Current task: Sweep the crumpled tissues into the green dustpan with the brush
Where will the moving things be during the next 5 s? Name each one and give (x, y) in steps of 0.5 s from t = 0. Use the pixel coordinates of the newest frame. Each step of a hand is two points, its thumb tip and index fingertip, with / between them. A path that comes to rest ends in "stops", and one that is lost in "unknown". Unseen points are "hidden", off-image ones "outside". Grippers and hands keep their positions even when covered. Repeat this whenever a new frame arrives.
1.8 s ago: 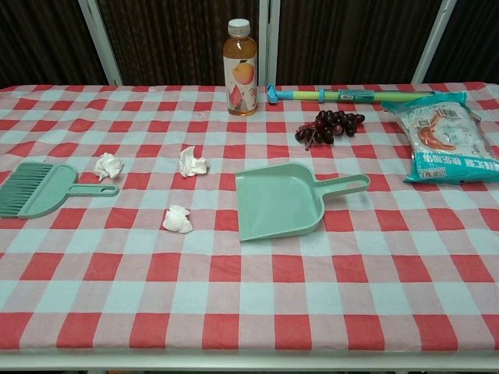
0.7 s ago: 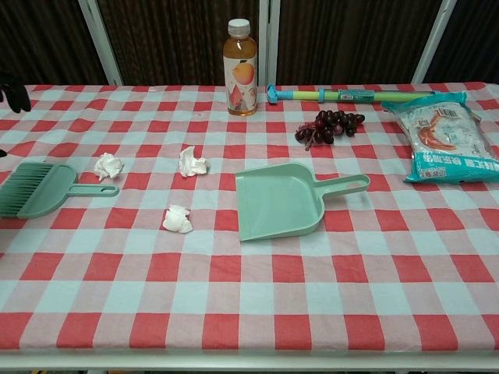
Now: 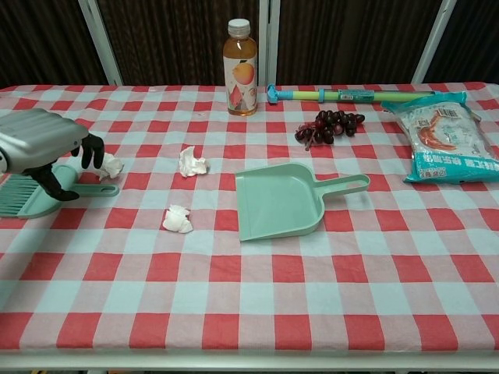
green hand brush: (47, 189) (47, 189) (47, 189) (47, 192) (42, 180) (30, 169) (24, 169) (24, 168) (29, 164) (46, 158) (77, 156)
green dustpan: (287, 199) (287, 199) (287, 199) (287, 199) (287, 199) (287, 199) (287, 199) (287, 199) (283, 189) (279, 175) (274, 173)
left robot hand: (77, 196)/(85, 168) (80, 203)/(84, 178) (84, 202)/(86, 182) (88, 198)/(83, 183) (83, 178)/(78, 163) (65, 164)/(60, 149) (57, 162)/(52, 148) (58, 161)/(53, 147) (62, 154)/(57, 141) (79, 143)/(74, 131) (108, 139)/(104, 129)
right robot hand: outside outside outside outside outside (388, 187)/(364, 157) (362, 193)/(342, 167) (348, 196)/(333, 176) (340, 187)/(328, 169) (334, 173)/(323, 156) (327, 167)/(316, 150)

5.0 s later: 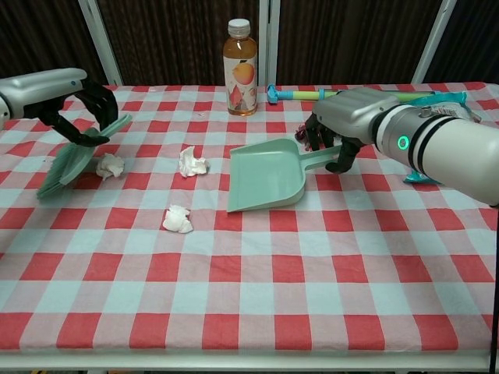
green hand brush: (77, 156) (129, 156) (180, 155) (202, 142) (158, 152) (168, 179) (188, 184) (211, 173) (203, 151) (167, 139) (125, 153)
green dustpan: (274, 173) (254, 175) (240, 175) (238, 177) (257, 182) (264, 200) (242, 211) (218, 212) (219, 203) (222, 211) (222, 212)
crumpled white tissue: (110, 166) (136, 166) (174, 175) (215, 186) (239, 194) (249, 215) (232, 227) (223, 227) (231, 218) (237, 221) (238, 222)
crumpled white tissue: (192, 163) (191, 163) (193, 164) (241, 175) (267, 181) (277, 195) (256, 204) (233, 204) (231, 193) stops
crumpled white tissue: (178, 220) (178, 220) (178, 220) (192, 228) (200, 235) (202, 235) (196, 236) (199, 235) (203, 225) (207, 231) (207, 232)
left robot hand: (108, 139)/(104, 129) (156, 136)/(151, 127) (204, 129)/(199, 122) (222, 108)/(214, 102) (176, 120)/(169, 111) (188, 148)/(181, 139) (208, 153)/(200, 144) (230, 139)/(220, 133) (223, 116)/(213, 110) (187, 108)/(178, 99) (152, 129)/(147, 119)
right robot hand: (327, 167)/(316, 150) (305, 171)/(296, 154) (292, 172)/(284, 155) (291, 176)/(282, 159) (309, 176)/(297, 161) (320, 187)/(305, 172) (300, 197)/(286, 181) (275, 203)/(264, 185) (274, 197)/(264, 179) (282, 208)/(260, 170) (322, 173)/(296, 125)

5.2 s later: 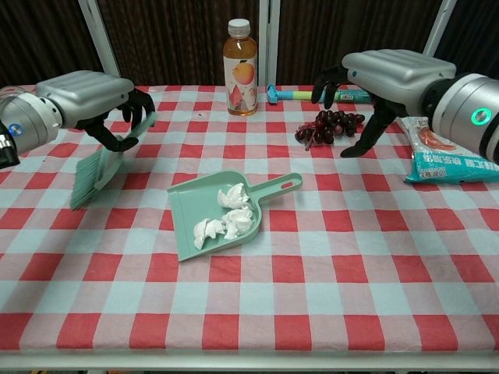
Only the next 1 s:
green hand brush: (108, 161) (119, 171) (119, 171)
left robot hand: (137, 140)/(134, 129) (96, 124)/(101, 95) outside
right robot hand: (342, 155)/(314, 103) (430, 126)/(405, 66) outside

